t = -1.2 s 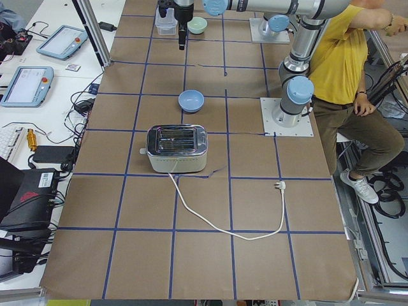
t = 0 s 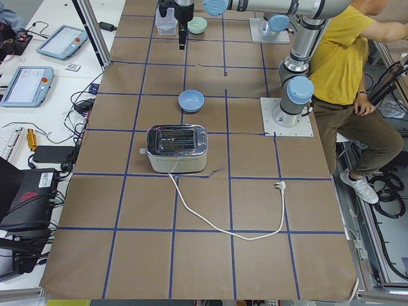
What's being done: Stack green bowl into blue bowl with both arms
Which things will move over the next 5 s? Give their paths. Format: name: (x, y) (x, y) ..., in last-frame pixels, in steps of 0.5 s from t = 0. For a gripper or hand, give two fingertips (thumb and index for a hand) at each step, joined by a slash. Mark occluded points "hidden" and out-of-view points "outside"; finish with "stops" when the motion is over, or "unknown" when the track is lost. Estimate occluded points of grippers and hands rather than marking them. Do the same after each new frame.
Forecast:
blue bowl: (191, 101) (191, 101) (191, 101) (191, 101) (191, 101) (191, 101) (191, 99) (191, 97) (183, 78) (183, 69) (185, 61)
hand on the left: outside outside (358, 83)/(366, 90) (355, 100)/(359, 109) (356, 119)/(354, 129) (354, 122)/(353, 132) (355, 118)/(353, 127) (355, 114)/(353, 123) (357, 107)/(356, 115) (357, 106)/(354, 115) (356, 107)/(351, 116)
hand on the right: (356, 113)/(359, 115) (355, 110)/(358, 113) (355, 107)/(357, 112) (357, 118)/(358, 124) (361, 134)/(358, 141) (357, 142)/(352, 148) (356, 138)/(351, 143) (355, 134)/(351, 139) (355, 128)/(352, 133) stops
robot's left gripper: (183, 51)/(184, 39) (183, 51)/(184, 38) (183, 51)/(184, 39) (183, 51)/(184, 39) (183, 66)/(184, 53) (187, 99)/(189, 86) (190, 113)/(192, 100) (190, 112)/(191, 107) (184, 89)/(184, 89) (190, 63)/(190, 62) (192, 63)/(192, 62)
robot's right gripper: outside outside outside outside outside (196, 2)/outside (188, 20)/(188, 11) (188, 33)/(188, 24) (191, 37)/(191, 29) (191, 36)/(191, 32) (188, 31)/(188, 30)

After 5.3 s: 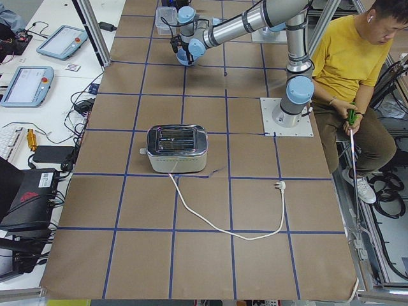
green bowl: hidden (182, 15) (181, 21) (180, 31) (179, 40) (181, 48) (184, 53) (187, 57) stops
hand on the left: (356, 107)/(349, 117) (348, 105)/(345, 119) (345, 103)/(343, 118) (345, 102)/(344, 115) (346, 100)/(345, 112) (322, 112)/(318, 120) (339, 123)/(334, 130) (354, 133)/(349, 140) (352, 134)/(347, 140) stops
hand on the right: (353, 128)/(349, 135) (356, 129)/(356, 135) (357, 129)/(358, 136) (356, 129)/(356, 135) (355, 128)/(354, 135) (373, 136)/(377, 142) (366, 132)/(374, 139) (359, 129)/(371, 135) (355, 130)/(365, 135) (351, 131)/(359, 136) (350, 131)/(357, 136)
robot's left gripper: (191, 65)/(191, 65) (191, 66)/(190, 64) (183, 69)/(182, 59) (179, 64)/(178, 51) (179, 56)/(179, 42) (181, 54)/(181, 42) (187, 53)/(187, 40) stops
robot's right gripper: (185, 26)/(185, 26) (182, 24)/(182, 23) (178, 26)/(179, 25) (177, 33)/(178, 33) (176, 50)/(176, 49) (179, 59)/(179, 58) (182, 60)/(182, 59) (183, 62)/(184, 60) (179, 53)/(182, 43) (179, 23)/(183, 13) (194, 2)/outside

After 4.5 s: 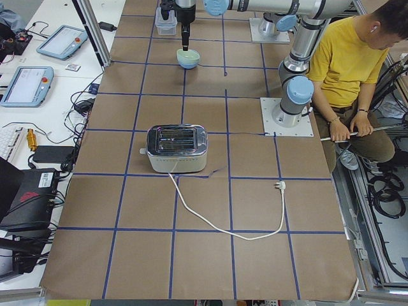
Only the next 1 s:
robot's right gripper: (179, 24)/(182, 14) (193, 3)/outside outside

